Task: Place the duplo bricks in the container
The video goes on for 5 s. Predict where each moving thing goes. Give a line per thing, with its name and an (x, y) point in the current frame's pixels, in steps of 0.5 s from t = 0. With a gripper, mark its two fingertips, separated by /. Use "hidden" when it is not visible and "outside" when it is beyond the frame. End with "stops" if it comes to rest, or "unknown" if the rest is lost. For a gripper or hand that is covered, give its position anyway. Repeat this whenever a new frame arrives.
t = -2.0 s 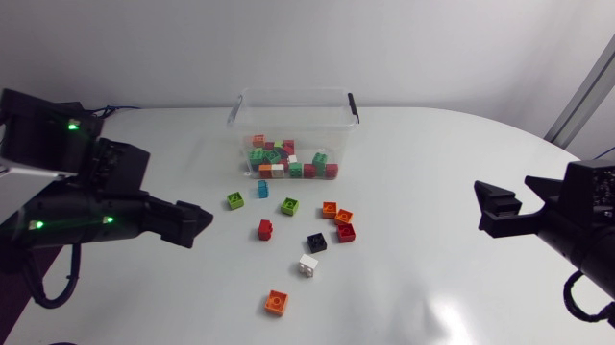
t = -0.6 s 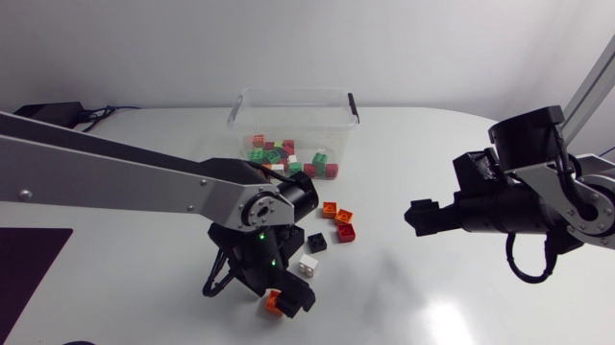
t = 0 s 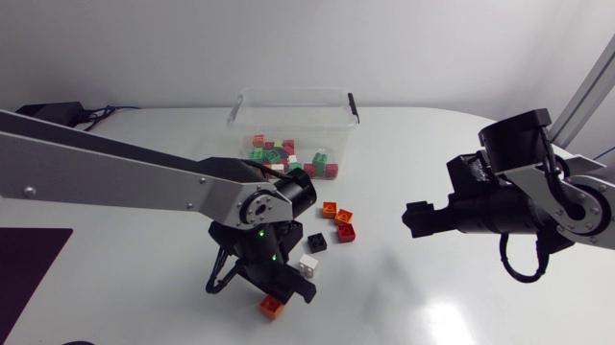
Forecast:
orange duplo brick: (272, 307) (265, 308) (264, 309) (252, 288) (243, 224) (250, 179) hidden (268, 84) (270, 98) (274, 120) (278, 142)
red duplo brick: (346, 232) (346, 232) (346, 232) (346, 232) (347, 232) (351, 235) (352, 213) (349, 157) (340, 126) (327, 109) (314, 95)
robot's left gripper: (269, 297)/(282, 307) (253, 298)/(277, 315) (254, 305)/(273, 319) (252, 294)/(264, 304) (235, 214)/(247, 219) (246, 159)/(259, 164) (261, 102)/(275, 106) (265, 87)/(277, 89) (245, 78)/(275, 81) (208, 73)/(246, 83) (206, 144)/(234, 160)
robot's right gripper: (399, 225)/(439, 219) (395, 227)/(435, 220) (393, 229)/(433, 221) (354, 239)/(391, 227) (332, 245)/(363, 237) (344, 239)/(360, 236) (355, 231)/(368, 228) (345, 164)/(359, 161) (332, 108)/(346, 107) (317, 76)/(330, 75) (304, 94)/(325, 89)

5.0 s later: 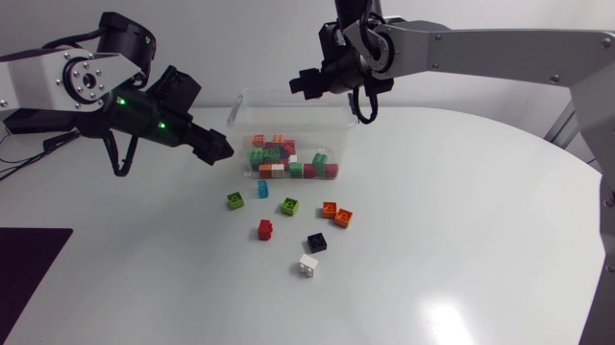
red duplo brick: (315, 93) (286, 154) stops
lime green duplo brick: (235, 200) (235, 200) (235, 200) (235, 200) (236, 198) (232, 167) (247, 117) (272, 84) hidden (310, 149) (317, 150)
orange duplo brick: (343, 218) (343, 218) (343, 218) (343, 218) (343, 218) (342, 218) (350, 215) (348, 181) (339, 129) (327, 92) (314, 88)
robot's left gripper: (206, 143)/(234, 159) (212, 179)/(231, 199) (224, 184)/(238, 204) (234, 201)/(240, 212) (235, 202)/(238, 209) (230, 172)/(234, 180) (245, 124)/(251, 130) (268, 90)/(277, 94) (258, 84)/(279, 89) (218, 76)/(255, 83) (228, 141)/(262, 149)
robot's right gripper: (304, 94)/(325, 90) (312, 93)/(350, 82) (324, 173)/(355, 154) (337, 206)/(361, 182) (342, 234)/(359, 209) (338, 233)/(352, 211) (345, 221)/(350, 212) (343, 190)/(350, 180) (334, 143)/(343, 134) (319, 90)/(329, 84) (309, 93)/(318, 88)

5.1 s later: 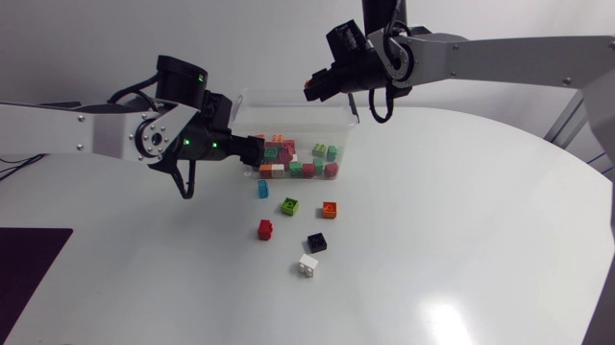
orange duplo brick: (311, 87) (317, 156) (309, 156) stops
translucent blue duplo brick: (262, 189) (262, 189) (263, 191) hidden hidden hidden hidden hidden hidden (279, 155) (275, 156)
orange duplo brick: (330, 209) (330, 209) (330, 209) (330, 209) (330, 209) (330, 209) (330, 209) (334, 196) (336, 155) (332, 130) (327, 142)
robot's left gripper: (231, 148)/(265, 156) (246, 189)/(277, 196) (251, 192)/(278, 196) (259, 192)/(273, 194) (256, 189)/(264, 190) (246, 152)/(255, 154) (245, 115)/(255, 117) (258, 78)/(268, 79) (263, 77)/(276, 78) (232, 92)/(264, 94) (225, 133)/(252, 149)
robot's right gripper: (308, 91)/(318, 87) (305, 97)/(334, 88) (328, 128)/(363, 115) (332, 196)/(360, 173) (336, 222)/(352, 197) (329, 228)/(337, 201) (325, 226)/(328, 211) (331, 210)/(333, 199) (333, 179)/(337, 168) (321, 105)/(328, 97) (302, 87)/(311, 81)

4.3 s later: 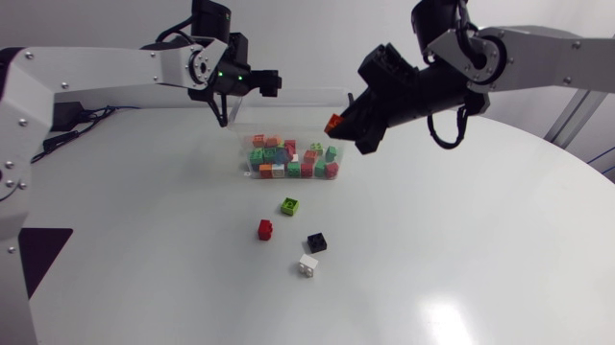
orange duplo brick: (334, 126) (329, 138) (324, 149) (320, 159) (320, 159) (320, 159) (320, 159) (320, 159) hidden hidden (320, 159)
red duplo brick: (265, 229) (265, 229) (265, 229) (265, 229) (265, 229) (264, 225) (257, 207) (253, 196) hidden hidden hidden
black duplo brick: (317, 242) (317, 242) (317, 242) (317, 242) (317, 242) (317, 242) (317, 242) (317, 242) (317, 243) (326, 229) (345, 178)
robot's left gripper: (249, 90)/(278, 91) (223, 100)/(255, 112) (232, 166)/(257, 185) (251, 216)/(279, 231) (251, 234)/(280, 242) (259, 231)/(278, 236) (257, 235)/(265, 238) (246, 169)/(255, 171) (242, 107)/(251, 109) (254, 98)/(263, 98) (259, 85)/(279, 87)
robot's right gripper: (328, 140)/(334, 130) (310, 93)/(319, 86) (295, 92)/(308, 85) (300, 101)/(329, 89) (342, 149)/(375, 135) (355, 209)/(387, 186) (342, 245)/(368, 219) (303, 243)/(333, 224) (308, 253)/(329, 241) (319, 248)/(330, 242) (339, 197)/(351, 192)

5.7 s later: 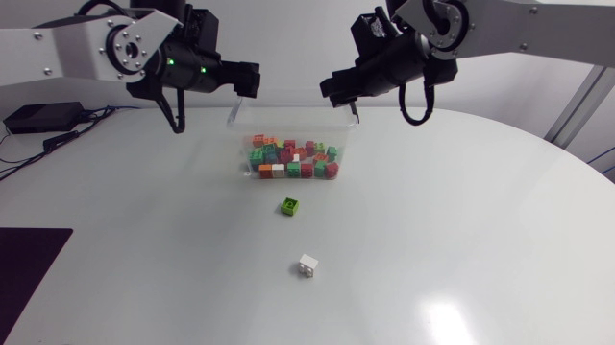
black duplo brick: (340, 100) hidden (309, 161) stops
lime green duplo brick: (289, 206) (289, 206) (289, 206) (289, 206) (289, 206) (280, 198) (268, 188) hidden hidden hidden hidden
robot's left gripper: (222, 85)/(261, 91) (234, 152)/(268, 165) (258, 188)/(288, 205) (274, 193)/(302, 208) (279, 198)/(302, 210) (287, 210)/(297, 215) (271, 200)/(281, 205) (256, 153)/(268, 157) (246, 104)/(259, 107) (256, 97)/(267, 99) (248, 89)/(278, 94)
robot's right gripper: (329, 103)/(342, 100) (307, 99)/(318, 96) (312, 109)/(342, 100) (353, 165)/(383, 144) (357, 213)/(383, 186) (359, 233)/(383, 203) (321, 288)/(337, 251) (301, 282)/(312, 253) (306, 270)/(310, 260) (321, 218)/(327, 210) (316, 121)/(325, 116)

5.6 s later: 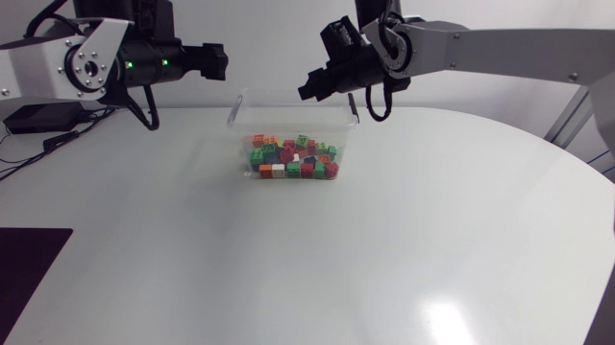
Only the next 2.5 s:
robot's left gripper: (190, 62)/(231, 65) (168, 79)/(212, 84) (137, 91)/(185, 99) (89, 96)/(144, 104) (47, 123)/(108, 130) (56, 168)/(115, 175)
robot's right gripper: (304, 94)/(312, 90) (285, 114)/(308, 104) (367, 73)/(406, 59) (468, 84)/(523, 71) (509, 125)/(575, 113) (506, 170)/(570, 163)

